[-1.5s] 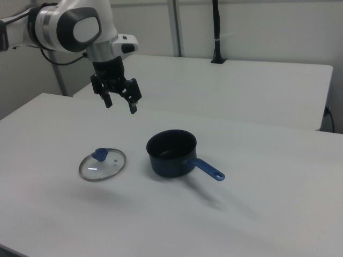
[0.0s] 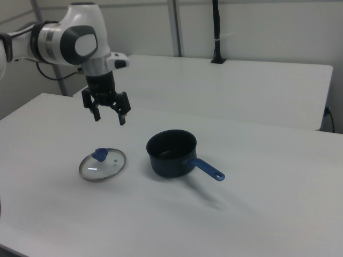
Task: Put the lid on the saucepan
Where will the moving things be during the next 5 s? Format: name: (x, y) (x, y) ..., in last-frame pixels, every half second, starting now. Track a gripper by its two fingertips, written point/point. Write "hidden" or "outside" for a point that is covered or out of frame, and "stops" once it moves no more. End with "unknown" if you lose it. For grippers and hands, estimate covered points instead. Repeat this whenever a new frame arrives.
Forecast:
gripper: (123, 124)/(100, 120) (113, 138)/(91, 135) (107, 152)/(85, 150) (109, 155)/(88, 153) (108, 158)/(91, 157) (107, 159)/(93, 158) (112, 156)/(96, 155) (113, 152)/(99, 152) (113, 153)/(98, 154) (112, 154)/(97, 155) (112, 155)/(97, 156)

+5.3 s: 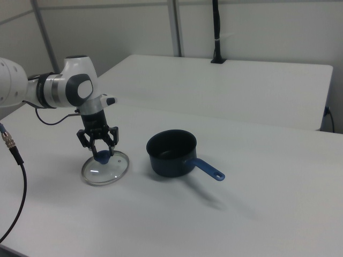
glass lid with blue knob: (105, 167) (112, 156) (118, 144) (125, 133) (139, 134) (152, 135) (165, 137) (167, 139) (168, 140) (170, 139) (172, 139)
gripper: (112, 155)/(97, 156) (115, 141)/(100, 142) (120, 131)/(105, 131) (131, 122)/(116, 123) (144, 120)/(129, 120) (159, 124)/(145, 123) (172, 126)/(158, 125) (174, 128)/(160, 128) (175, 127)/(161, 127) (178, 126)/(163, 127) (178, 126)/(163, 128)

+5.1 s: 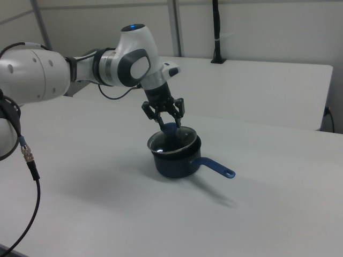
glass lid with blue knob: (172, 139) (180, 139) (179, 141) (179, 143) (178, 145) (177, 145) (177, 145) (179, 144) (181, 144) (179, 143) (177, 143)
gripper: (179, 127)/(164, 128) (187, 126)/(172, 127) (188, 128)/(172, 130) (187, 132)/(171, 134) (186, 132)/(170, 133) (188, 132)/(165, 134) (188, 131)/(165, 134) (193, 127)/(173, 131) (193, 127)/(172, 131) (185, 132)/(166, 135) (186, 133)/(167, 135)

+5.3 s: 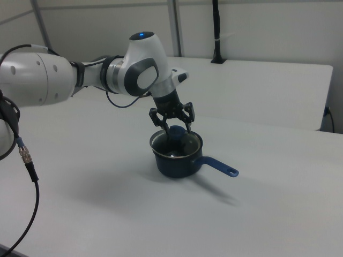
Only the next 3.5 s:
gripper: (189, 131)/(170, 134) (190, 130)/(171, 133) (190, 133)/(171, 136) (192, 133)/(173, 137) (193, 132)/(170, 137) (184, 121)/(161, 122) (165, 112)/(140, 111) (140, 110)/(116, 106)

